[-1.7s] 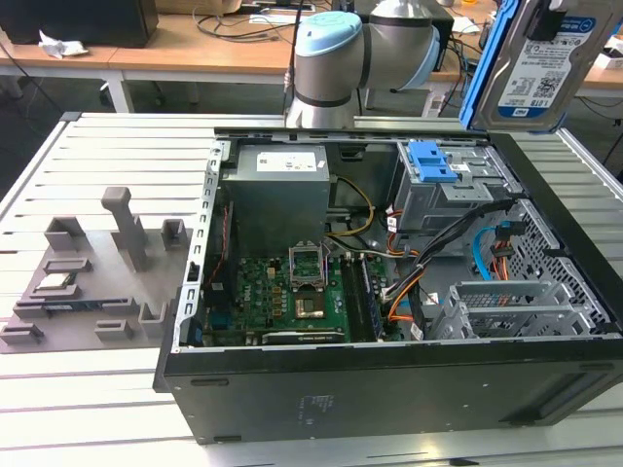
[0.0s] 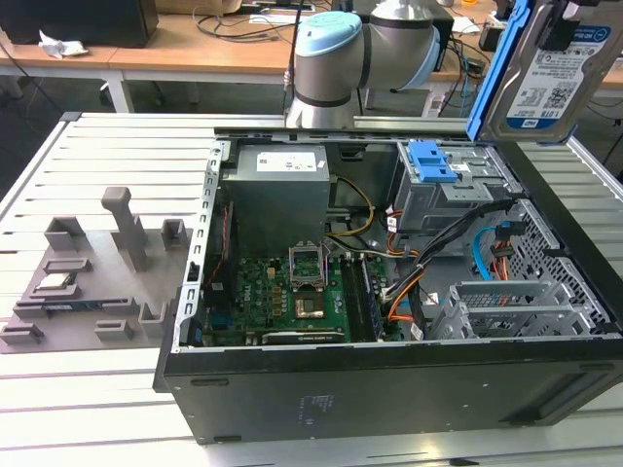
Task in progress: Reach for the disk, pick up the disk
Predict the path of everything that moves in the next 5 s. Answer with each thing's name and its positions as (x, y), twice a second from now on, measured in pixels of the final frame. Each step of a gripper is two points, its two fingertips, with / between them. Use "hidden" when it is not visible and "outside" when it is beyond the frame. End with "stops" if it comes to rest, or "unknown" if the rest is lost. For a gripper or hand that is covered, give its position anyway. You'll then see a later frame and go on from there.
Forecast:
hard disk in blue caddy: (551, 64) (555, 68) (558, 71) (563, 76) (567, 80) (573, 85) (577, 89) (579, 91) (582, 95) (586, 98) (586, 100)
black robot gripper: (553, 48)/(543, 38) (557, 51)/(547, 41) (561, 54)/(551, 44) (567, 58)/(557, 49) (571, 63)/(562, 53) (577, 68)/(567, 58) (582, 72)/(572, 62) (585, 74)/(575, 64) (588, 77)/(579, 67) (592, 81)/(583, 71) (593, 83)/(583, 73)

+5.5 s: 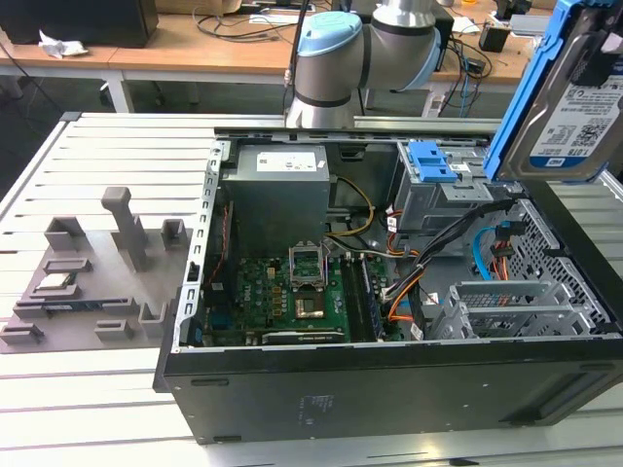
hard disk in blue caddy: (580, 100) (572, 98) (566, 97) (563, 97) (559, 97) (556, 97) (547, 105) (543, 109) (541, 110) stops
black robot gripper: (587, 83)/(577, 73) (578, 81)/(569, 71) (572, 80)/(562, 70) (568, 80)/(558, 70) (564, 80)/(555, 70) (561, 80)/(551, 70) (551, 90)/(542, 80) (547, 94)/(537, 84) (545, 96)/(535, 85) (541, 97)/(531, 87) (540, 99)/(530, 88)

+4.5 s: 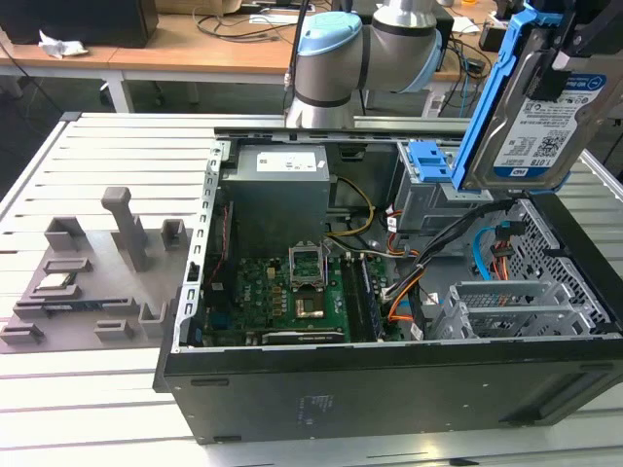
hard disk in blue caddy: (538, 111) (536, 112) (535, 114) (533, 115) (533, 116) (532, 116) (531, 117) (530, 118) (527, 121) (526, 125) (524, 127)
black robot gripper: (541, 97)/(531, 87) (540, 99)/(530, 88) (539, 100)/(529, 89) (537, 101)/(528, 91) (536, 102)/(526, 91) (535, 103)/(525, 92) (534, 103)/(525, 92) (534, 106)/(524, 95) (531, 109)/(522, 99) (530, 113)/(520, 102) (528, 116)/(518, 105)

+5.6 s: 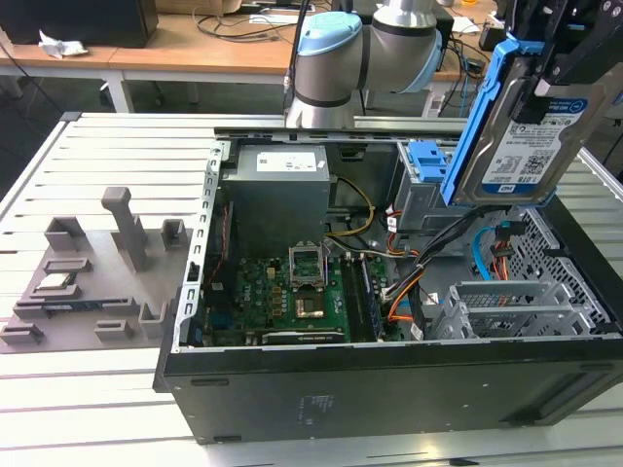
hard disk in blue caddy: (523, 130) (523, 132) (523, 135) (523, 136) (521, 132) (518, 129) (519, 131) (521, 135) (523, 139) (526, 145) (528, 148)
black robot gripper: (527, 120)/(517, 109) (527, 122)/(517, 111) (527, 124)/(518, 112) (527, 125)/(517, 113) (524, 122)/(514, 110) (520, 118)/(511, 108) (522, 121)/(512, 110) (524, 124)/(514, 113) (526, 129)/(517, 117) (530, 134)/(520, 123) (532, 138)/(522, 126)

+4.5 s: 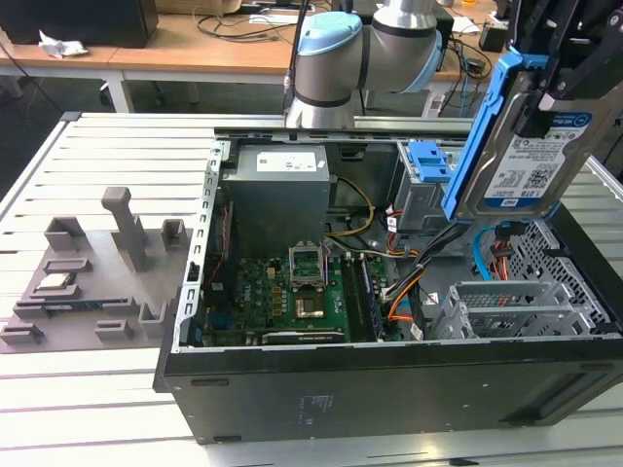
hard disk in blue caddy: (526, 145) (528, 148) (529, 151) (531, 154) (532, 157) (534, 160) (536, 163) (537, 167) (538, 170) (540, 174) (541, 181)
black robot gripper: (530, 134)/(520, 123) (532, 138)/(522, 126) (534, 141)/(524, 129) (535, 144)/(526, 132) (537, 147)/(528, 135) (539, 150)/(530, 139) (541, 153)/(532, 142) (543, 157)/(533, 145) (545, 161)/(535, 149) (546, 165)/(537, 152) (548, 173)/(538, 160)

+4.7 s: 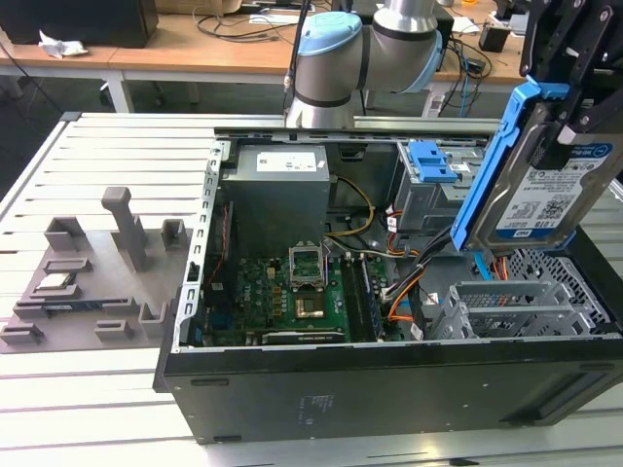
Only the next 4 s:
hard disk in blue caddy: (540, 175) (541, 185) (542, 195) (543, 204) (543, 217) (544, 230) (552, 233) (557, 234) (558, 235)
black robot gripper: (547, 166)/(537, 154) (548, 177)/(538, 164) (549, 188)/(539, 174) (550, 198)/(540, 185) (550, 212)/(540, 197) (551, 226)/(542, 211) (559, 229)/(549, 215) (565, 230)/(555, 215) (565, 231)/(556, 217)

